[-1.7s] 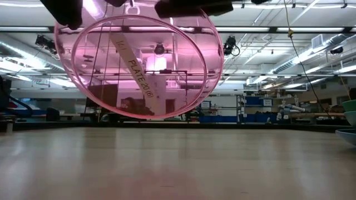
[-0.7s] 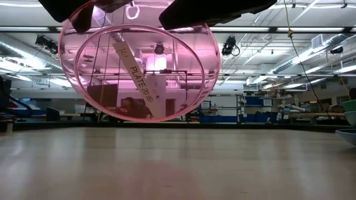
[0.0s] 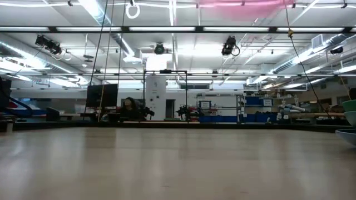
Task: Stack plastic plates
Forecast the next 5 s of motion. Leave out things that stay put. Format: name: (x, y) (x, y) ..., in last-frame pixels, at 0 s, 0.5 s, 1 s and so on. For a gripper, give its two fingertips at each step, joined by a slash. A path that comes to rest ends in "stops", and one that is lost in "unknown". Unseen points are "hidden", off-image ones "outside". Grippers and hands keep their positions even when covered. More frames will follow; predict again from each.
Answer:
transparent pink plastic plate: (245, 0) (324, 12) hidden hidden hidden hidden hidden hidden hidden hidden hidden
robot's left gripper: outside outside (117, 20)/(115, 20) (101, 51)/(98, 54) (102, 51)/(102, 52) (98, 37)/(97, 34) outside outside (90, 13)/(89, 4) (94, 13)/(92, 3) (103, 23)/(97, 13)
robot's right gripper: outside outside outside outside outside outside outside outside outside (252, 54)/(252, 63) (213, 26)/(213, 31)

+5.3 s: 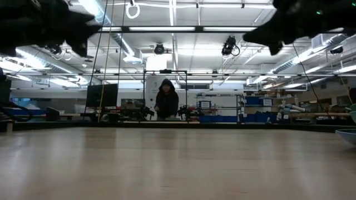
robot's left gripper: (100, 23)/(93, 15) (98, 52)/(94, 46) (97, 52)/(92, 47) (96, 62)/(93, 56) (97, 56)/(96, 51) (96, 40)/(94, 35) stops
robot's right gripper: (243, 36)/(243, 37) (254, 57)/(254, 57) (271, 49)/(270, 49) (274, 39)/(274, 39) (273, 42)/(272, 43) stops

